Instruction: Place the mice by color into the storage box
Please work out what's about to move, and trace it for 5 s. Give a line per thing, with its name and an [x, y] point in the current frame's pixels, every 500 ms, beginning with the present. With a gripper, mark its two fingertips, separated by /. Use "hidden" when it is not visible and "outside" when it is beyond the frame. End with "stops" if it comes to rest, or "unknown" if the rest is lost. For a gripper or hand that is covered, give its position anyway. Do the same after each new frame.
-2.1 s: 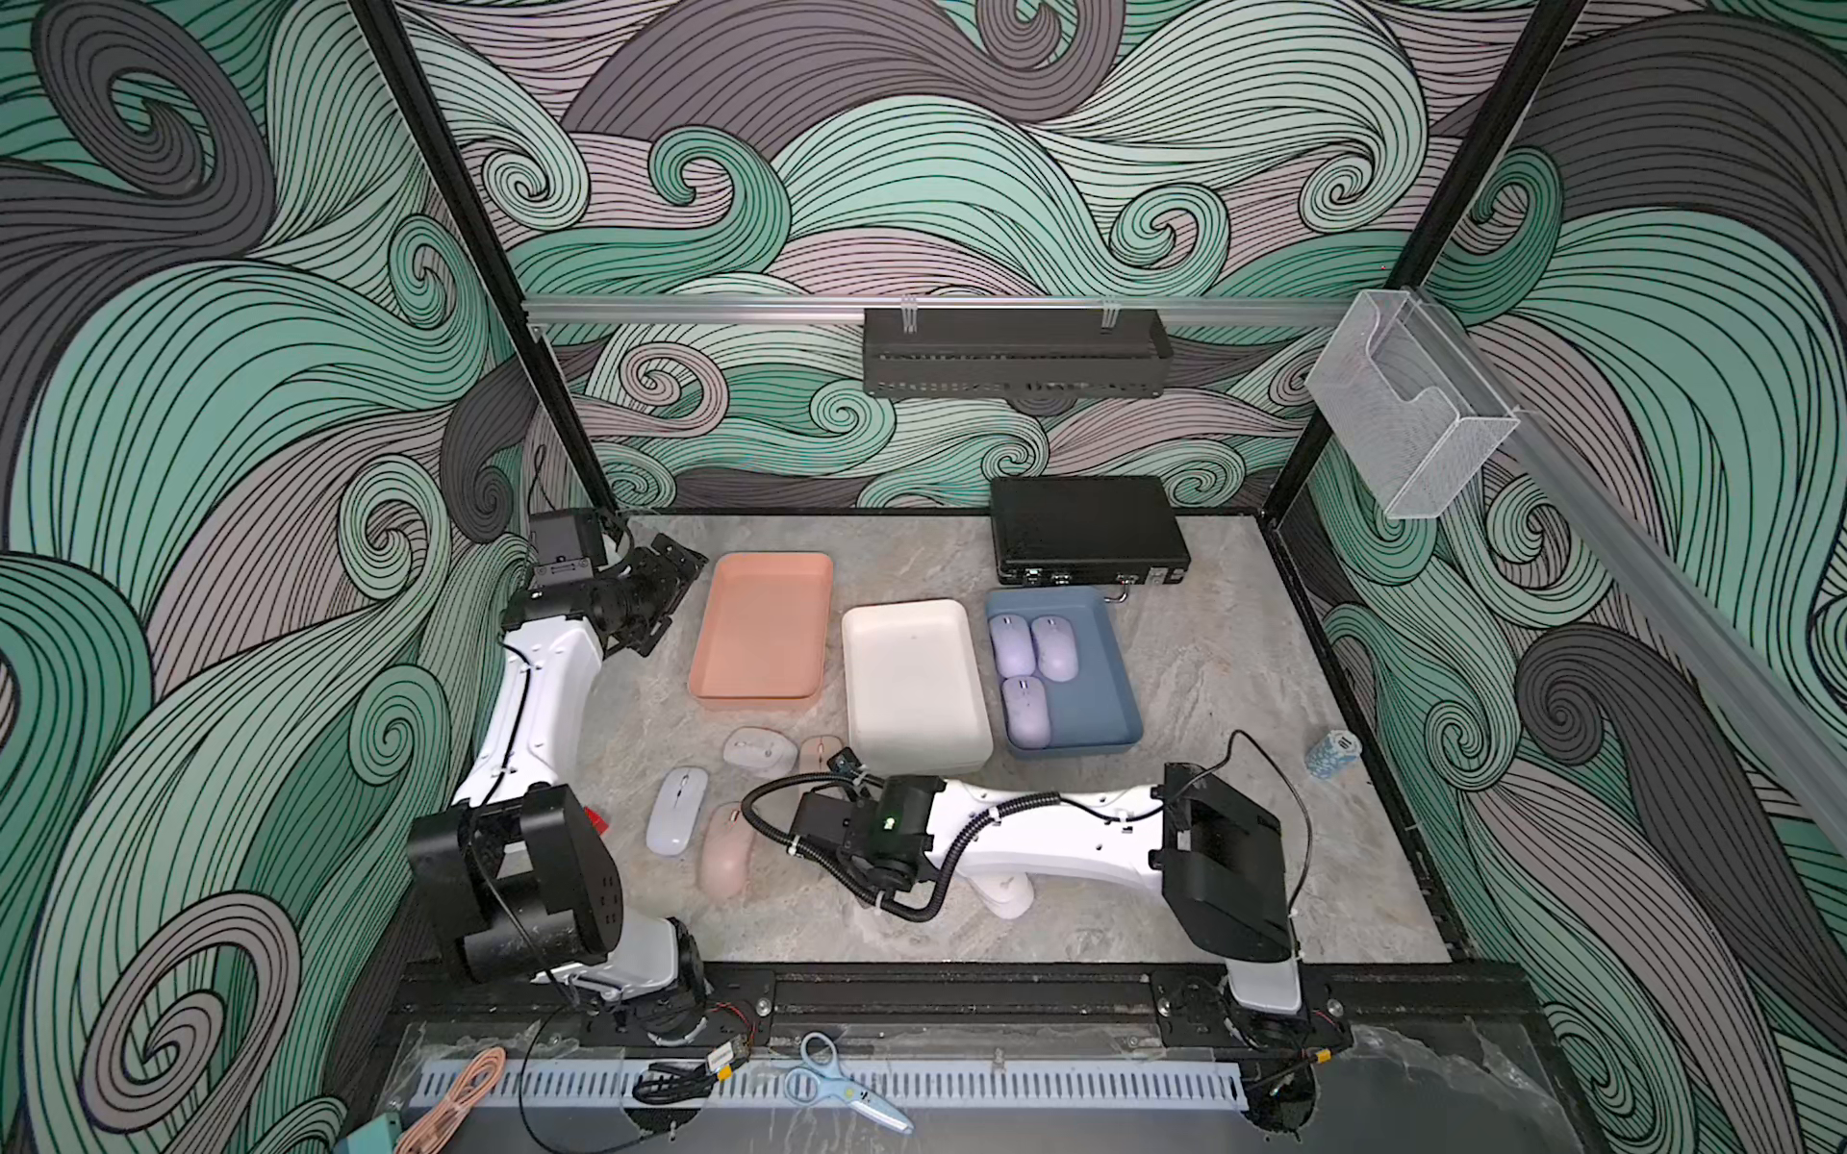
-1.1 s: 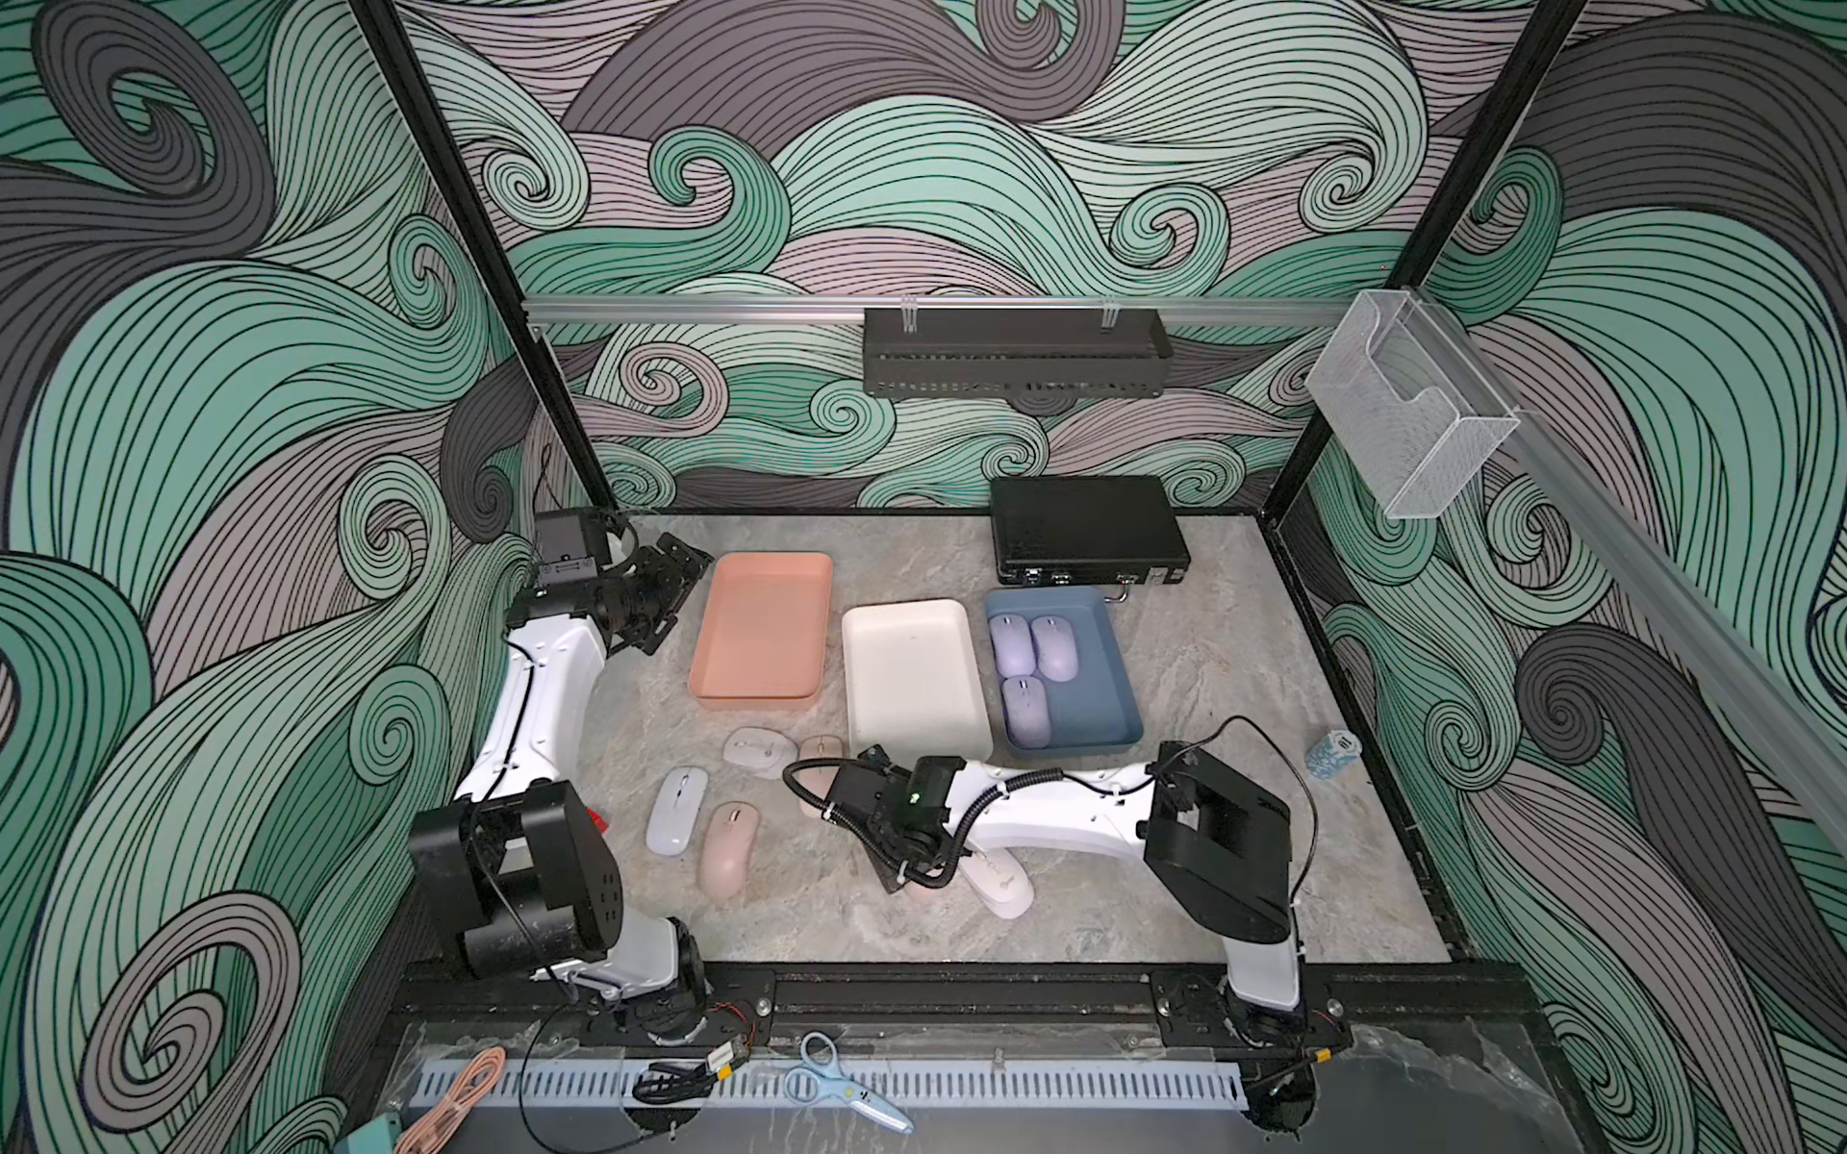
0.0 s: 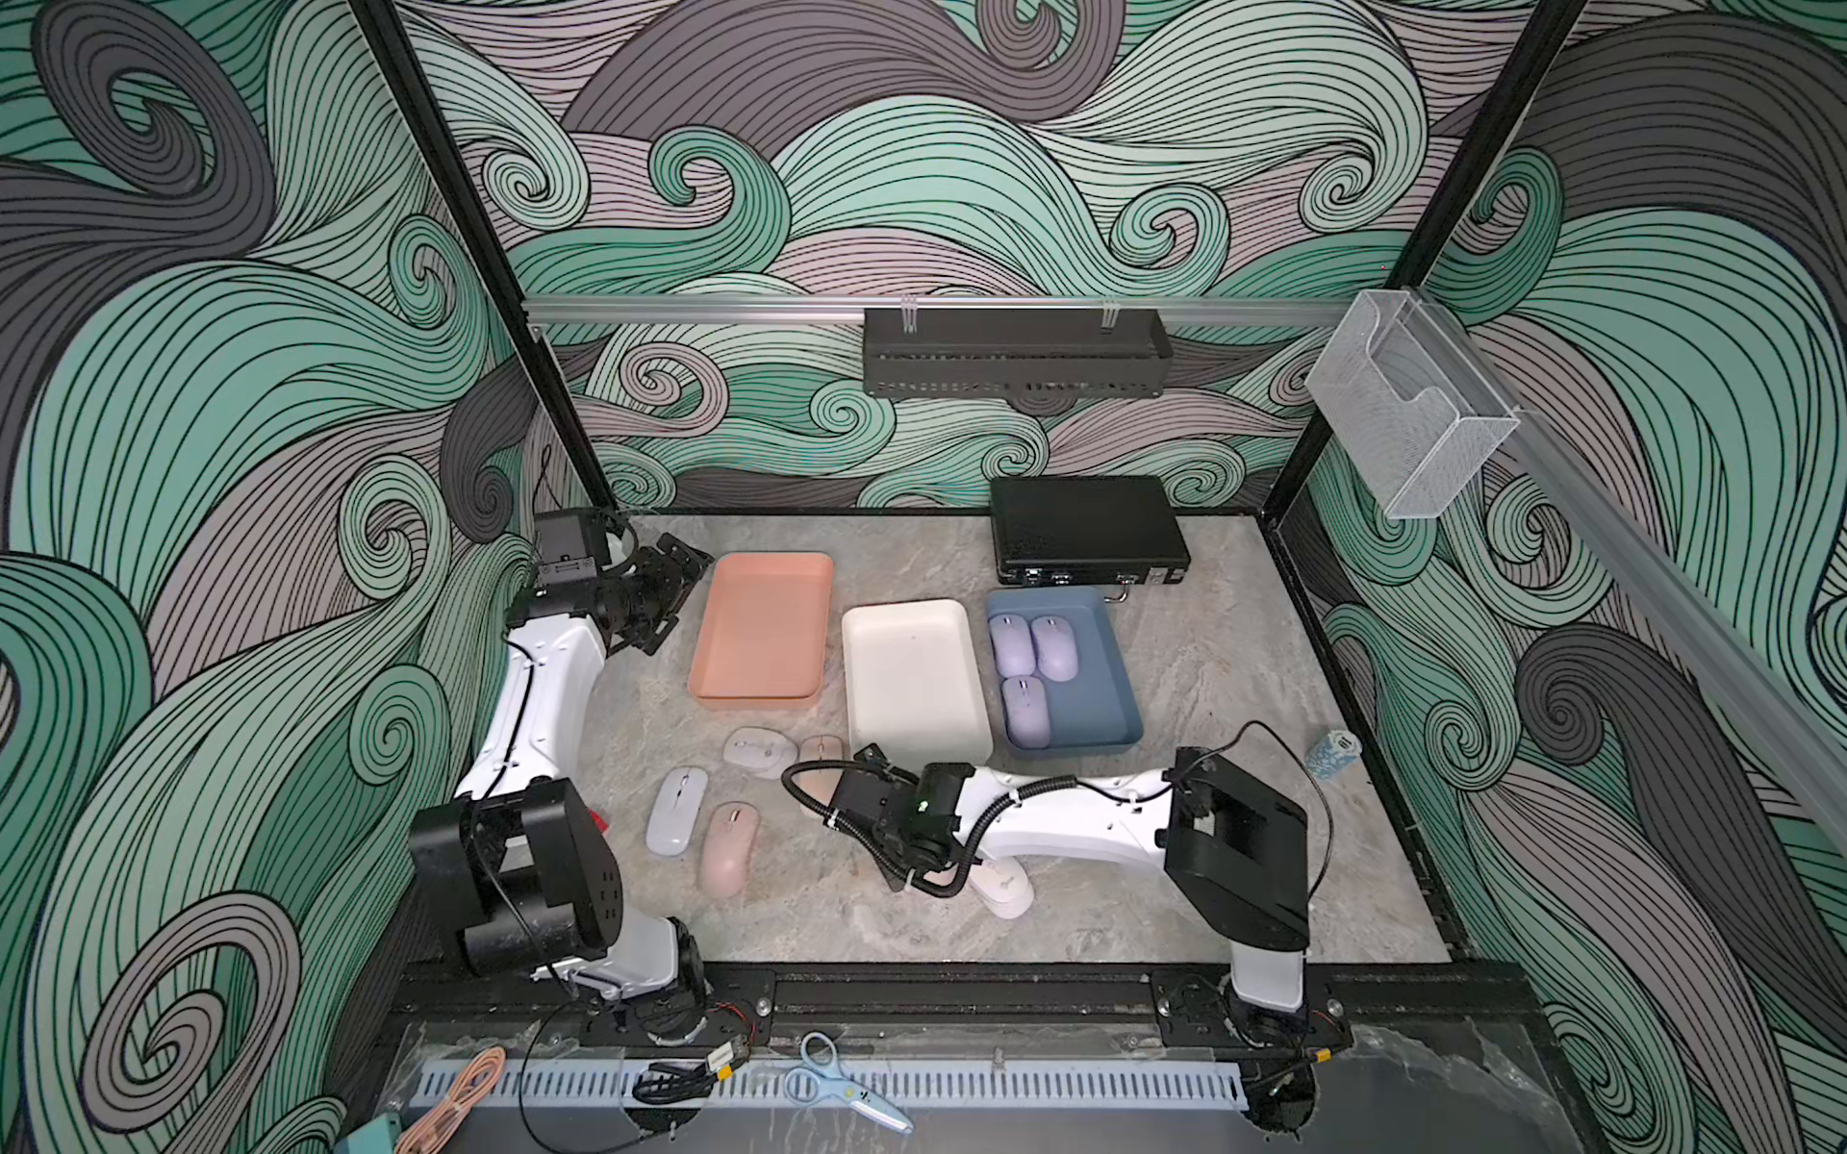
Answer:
pink mouse: hidden [915, 733] [893, 691] [879, 666] stops
pink mouse: [727, 848] [727, 848] [727, 848] [727, 848] [727, 848] [727, 848] [727, 848] [727, 848] [740, 851] [755, 854] [768, 820]
robot's left gripper: [678, 614]/[712, 560] [720, 613]/[755, 562] [734, 620]/[768, 569] [732, 620]/[767, 570] [732, 620]/[767, 570] [692, 626]/[740, 581] [694, 818]/[759, 774] [692, 864]/[763, 821] [712, 849]/[777, 813] [735, 862]/[781, 838] [730, 862]/[767, 845]
robot's right gripper: [893, 856]/[929, 831] [889, 722]/[930, 708] [873, 659]/[909, 651] [858, 659]/[894, 652] [853, 649]/[895, 641] [891, 658]/[941, 640] [1015, 735]/[1082, 710] [1038, 747]/[1106, 723] stops

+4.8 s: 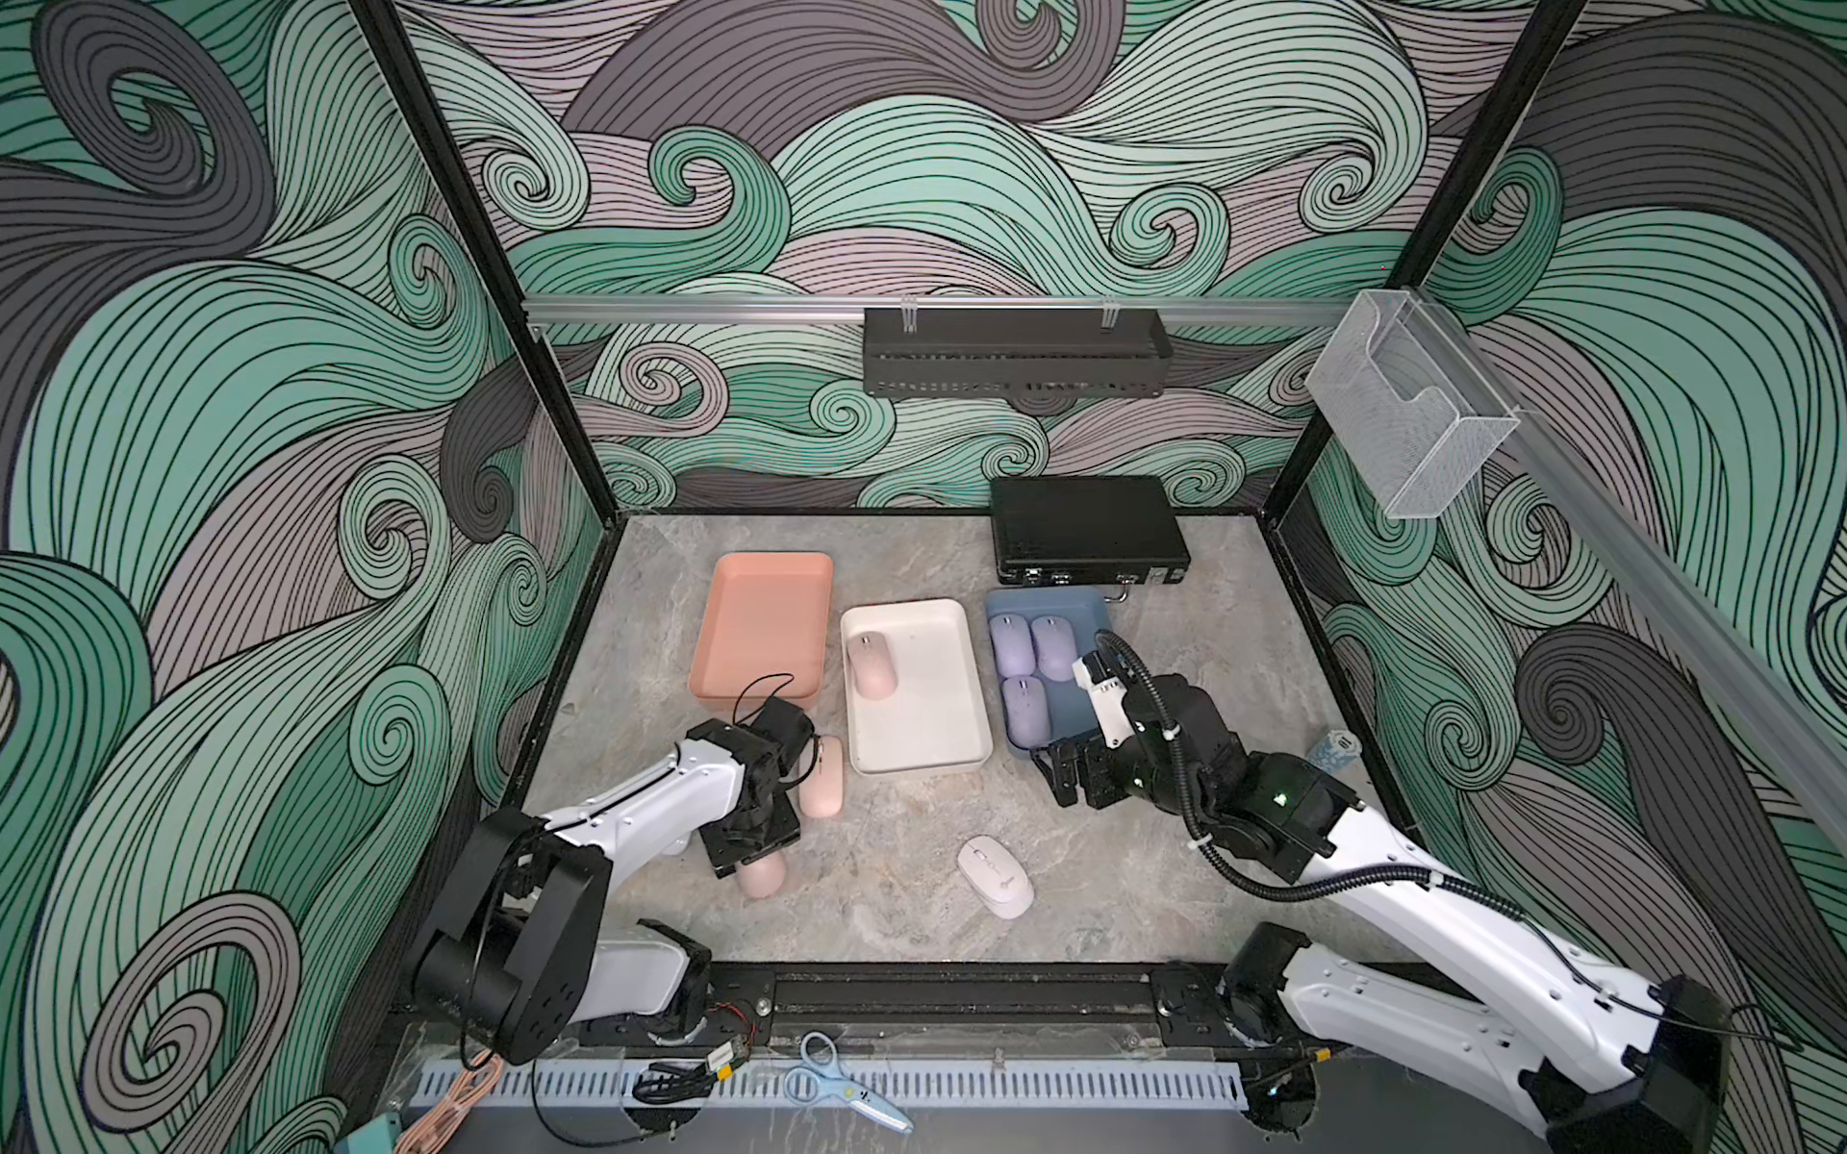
pink mouse: [759, 854] [782, 770] [819, 757] [856, 744] [885, 733] stops
robot's left gripper: [733, 865]/[774, 845] [752, 775]/[790, 758] [874, 684]/[909, 679] [867, 730]/[901, 728] [863, 737]/[904, 735] [867, 706]/[916, 705] [866, 667]/[913, 669] [852, 671]/[899, 676] [833, 661]/[882, 662] [787, 806]/[838, 798] [799, 807]/[854, 799]

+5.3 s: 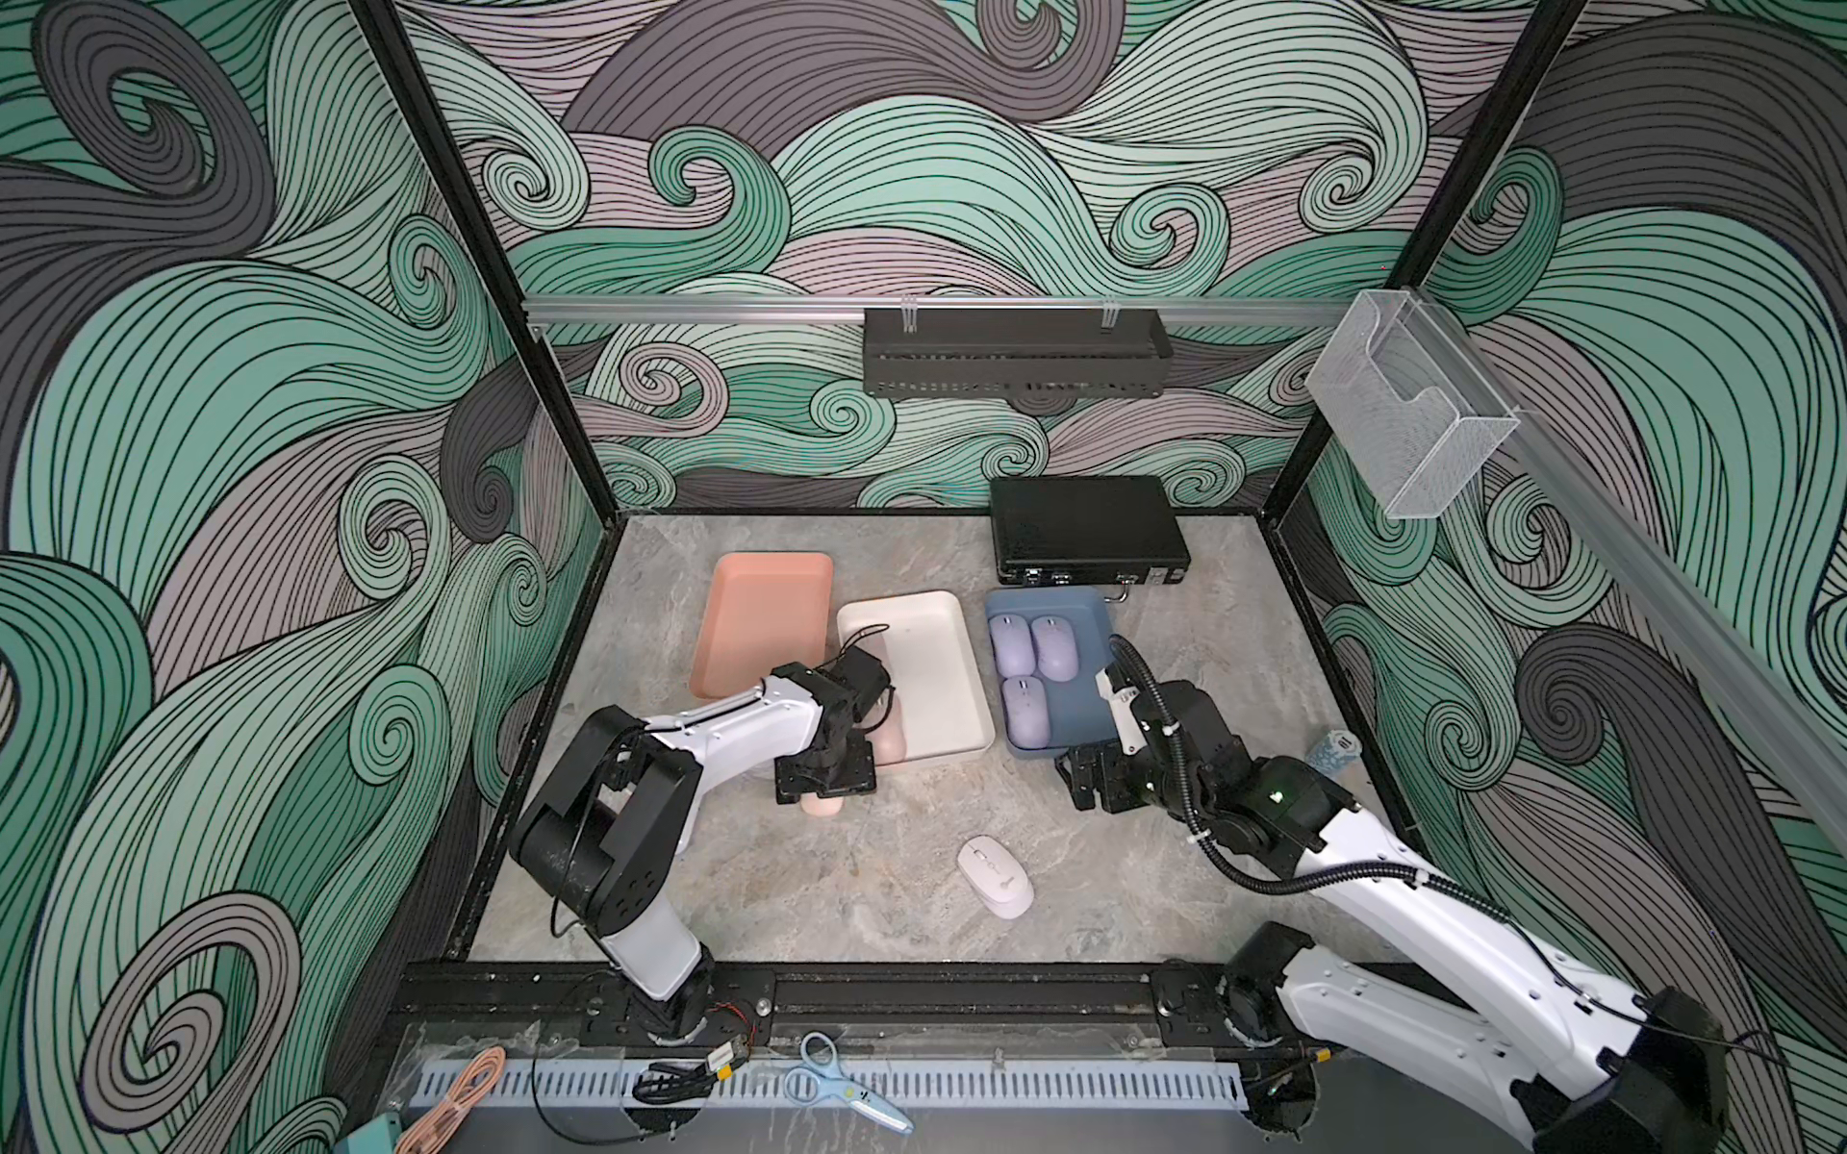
slim peach mouse: [820, 776] [822, 776] [820, 776] [855, 703] [917, 641] [922, 647] [919, 648] [917, 649] [919, 649] [928, 649] [938, 649]
robot's left gripper: [801, 795]/[857, 788] [802, 778]/[851, 775] [800, 775]/[841, 771] [833, 680]/[874, 672] [911, 622]/[946, 612] [903, 649]/[936, 642] [900, 647]/[942, 639] [731, 656]/[779, 635] [739, 679]/[776, 664] [757, 681]/[791, 668] [779, 694]/[810, 681]
robot's right gripper: [1057, 762]/[1123, 748] [1056, 760]/[1118, 748] [1051, 751]/[1111, 739] [1052, 741]/[1114, 730] [1071, 743]/[1134, 733] [1077, 747]/[1141, 737] [1080, 748]/[1143, 738] [1063, 737]/[1086, 731] [985, 674]/[1000, 670] [957, 658]/[972, 654] [974, 675]/[984, 672]

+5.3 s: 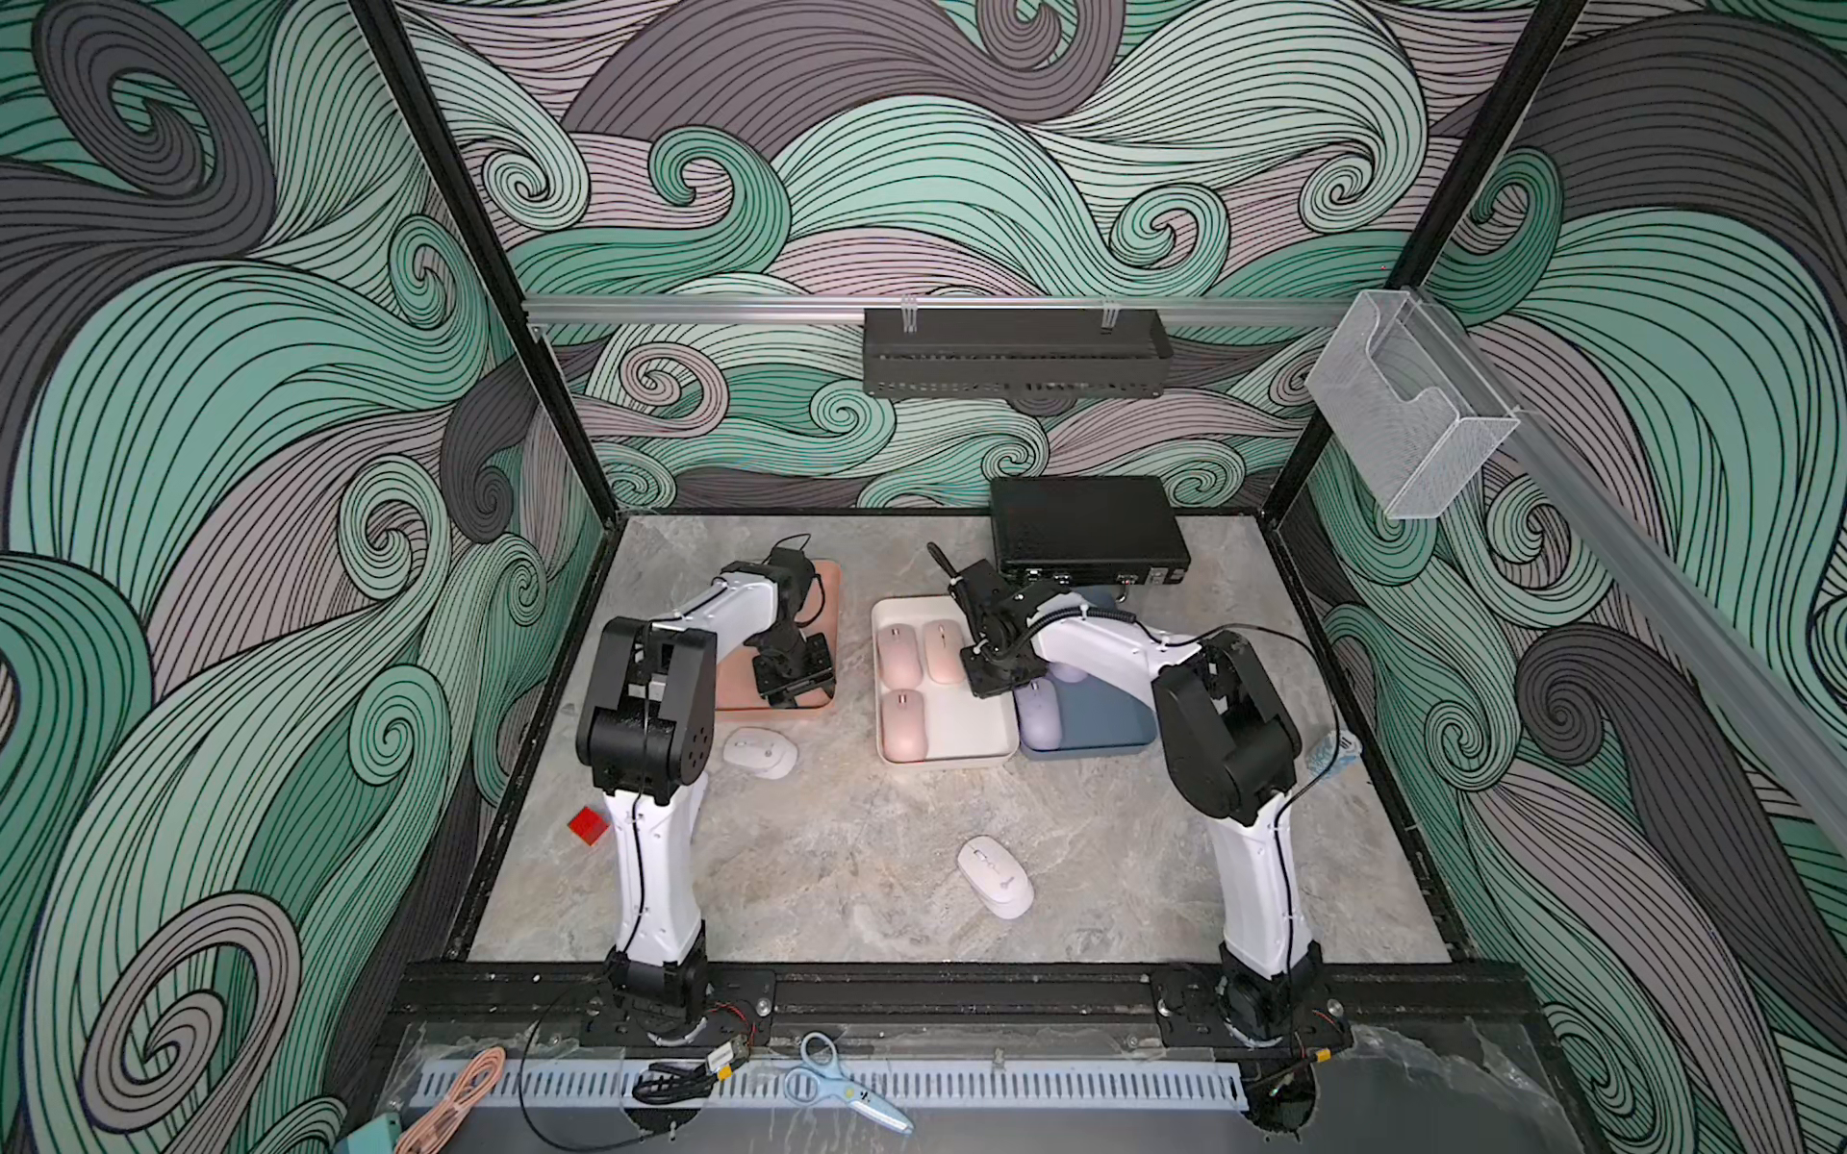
salmon pink tray: [771, 638] [795, 653] [819, 669] [828, 672] stops
robot's left gripper: [802, 708]/[833, 696] [839, 726]/[870, 714] [859, 745]/[892, 734] [812, 688]/[863, 669] [677, 778]/[727, 732] [716, 799]/[761, 751] [726, 775]/[762, 723] [699, 782]/[733, 727] [719, 797]/[752, 745] [733, 798]/[760, 758] [716, 780]/[742, 745]
robot's right gripper: [990, 683]/[1000, 680] [1014, 700]/[1025, 697] [1024, 679]/[1040, 675] [1038, 669]/[1075, 661] [1008, 791]/[1057, 763] [1014, 828]/[1068, 792] stops

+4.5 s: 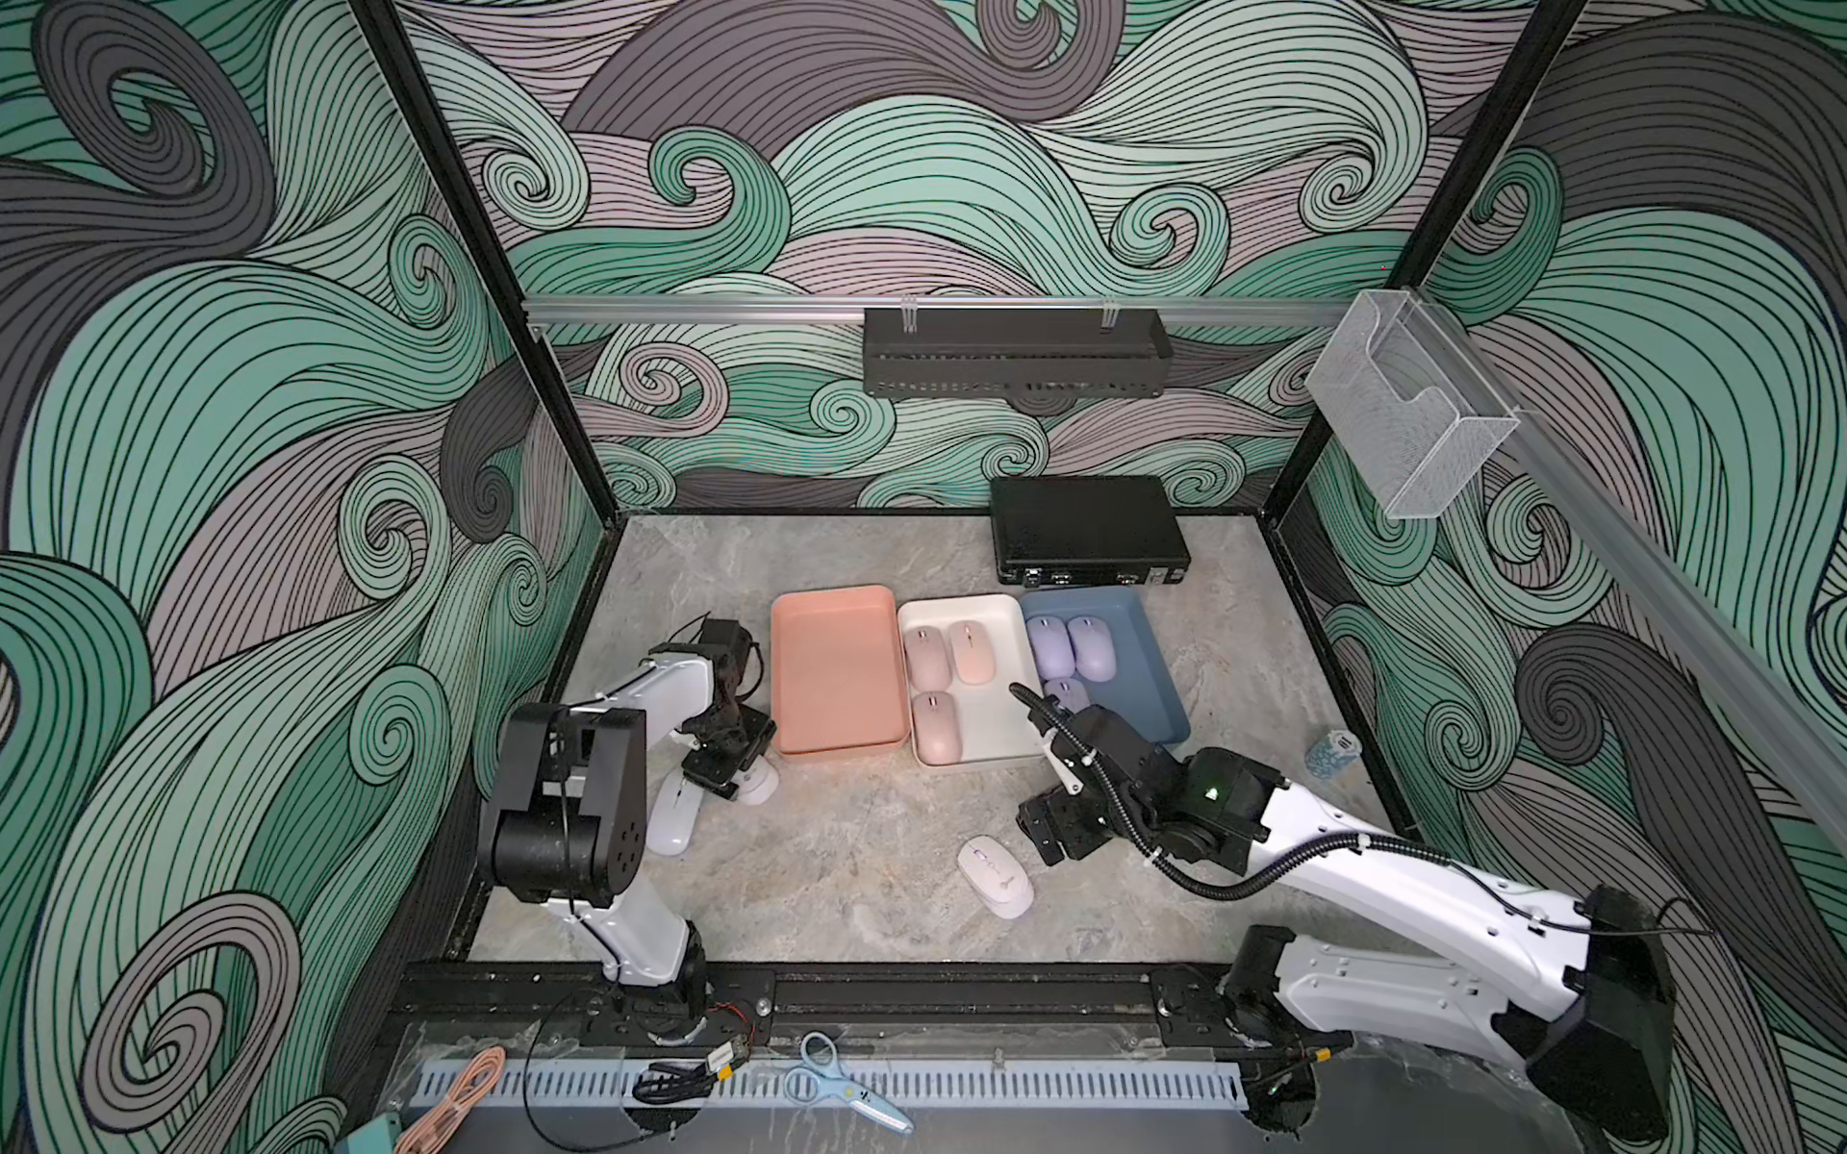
rounded white mouse: [745, 773] [749, 750] [790, 658] stops
robot's left gripper: [733, 798]/[760, 758] [716, 780]/[742, 745] [783, 653]/[821, 640] [783, 670]/[820, 669] [783, 661]/[820, 660] [781, 653]/[832, 649] [695, 770]/[748, 737] [672, 812]/[724, 769] [682, 769]/[751, 730] stops
robot's right gripper: [1020, 823]/[1079, 787] [1020, 822]/[1079, 786] [1020, 820]/[1079, 784] [1024, 819]/[1083, 785] [1027, 822]/[1086, 788] [1033, 824]/[1093, 790] [1020, 836]/[1079, 798] [1008, 864]/[1062, 823] [990, 877]/[1043, 826] [977, 901]/[1022, 857] [995, 890]/[1029, 863]

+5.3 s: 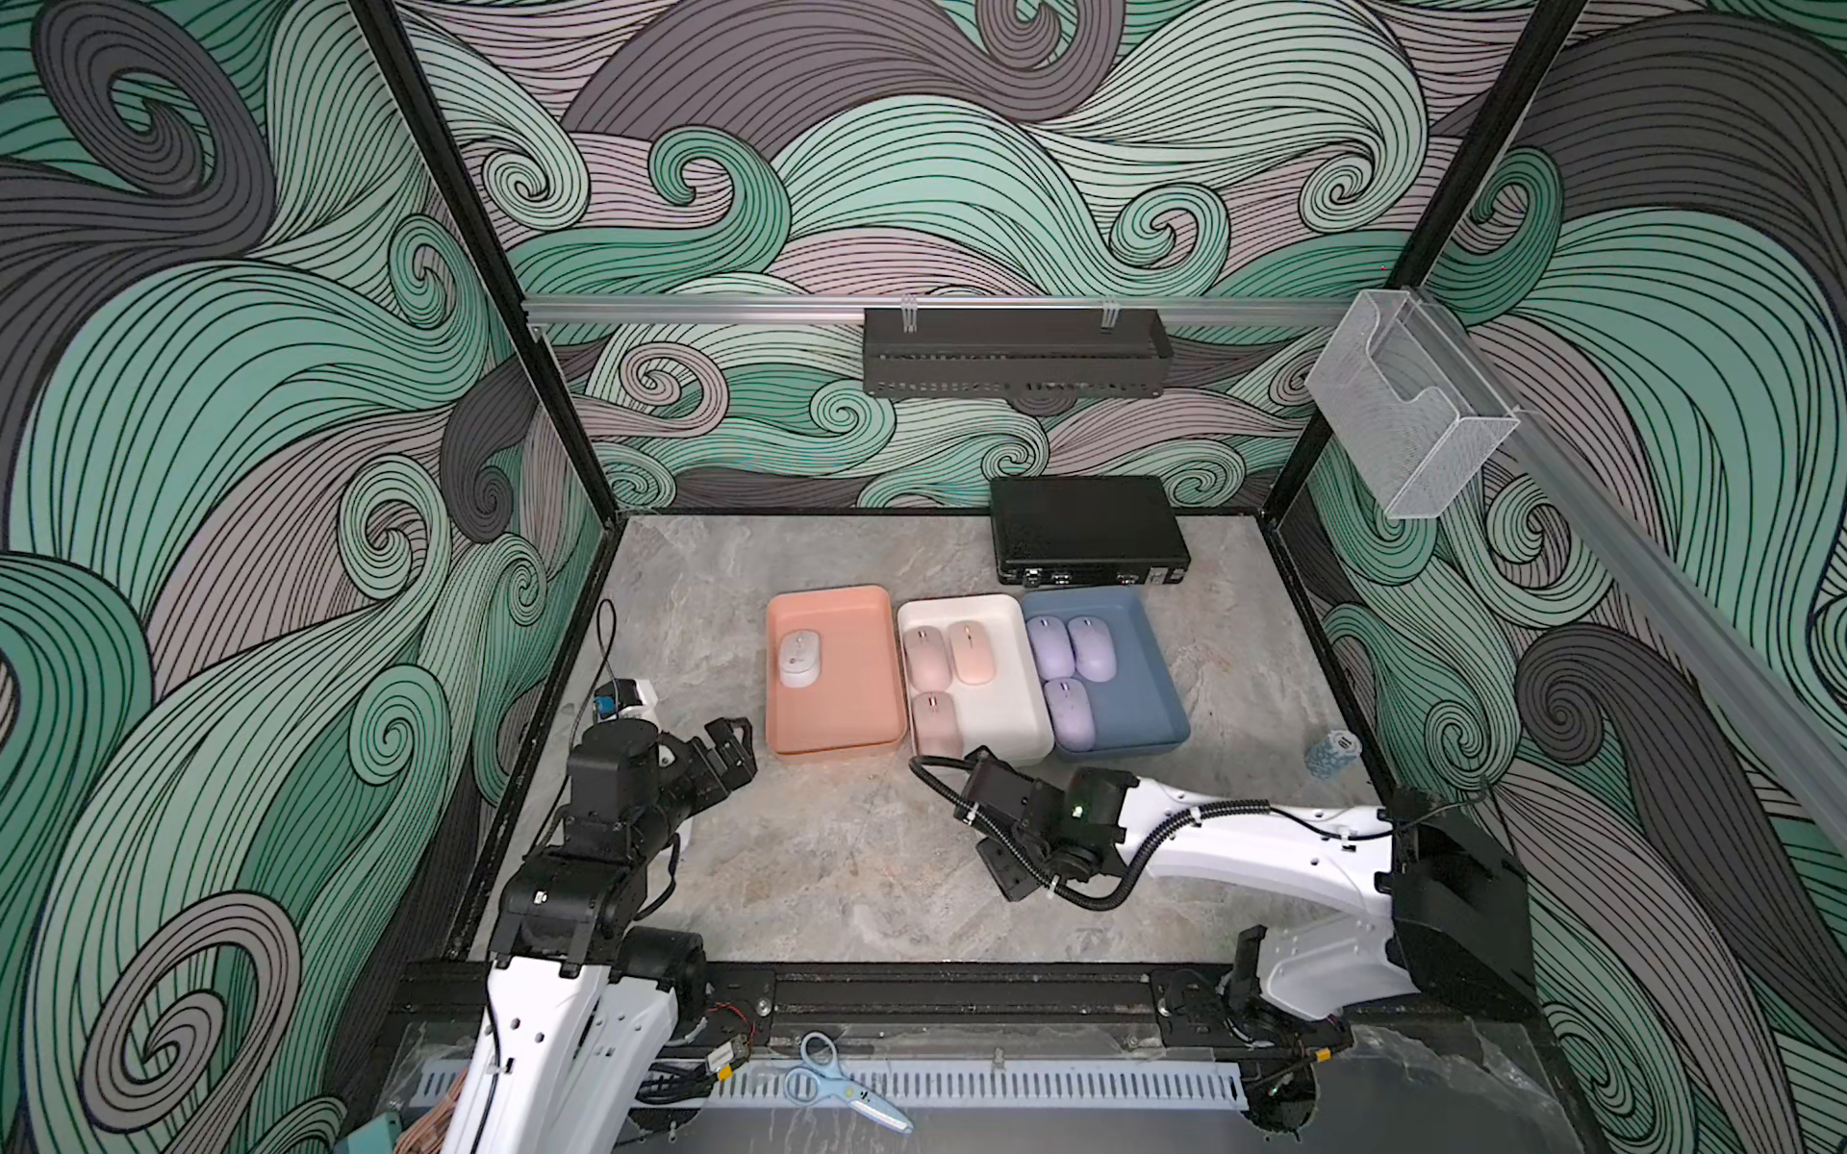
slim white mouse: [672, 811] [672, 811] [672, 811] [672, 811] [672, 811] [672, 811] [672, 811] [672, 811] [672, 811] [683, 814] [713, 825]
robot's left gripper: [679, 760]/[747, 724] [661, 765]/[729, 725] [644, 768]/[712, 725] [644, 768]/[712, 725] [646, 769]/[714, 725] [640, 774]/[710, 729] [629, 781]/[700, 731] [625, 771]/[685, 716] [643, 780]/[700, 728] [661, 792]/[713, 739] [701, 809]/[754, 755]
robot's right gripper: [995, 867]/[1032, 840] [903, 783]/[941, 757] [825, 699]/[862, 686] [834, 667]/[871, 661] [831, 668]/[866, 662] [821, 651]/[862, 642] [866, 667]/[918, 646] [1018, 739]/[1088, 714] [1054, 734]/[1126, 712] stops

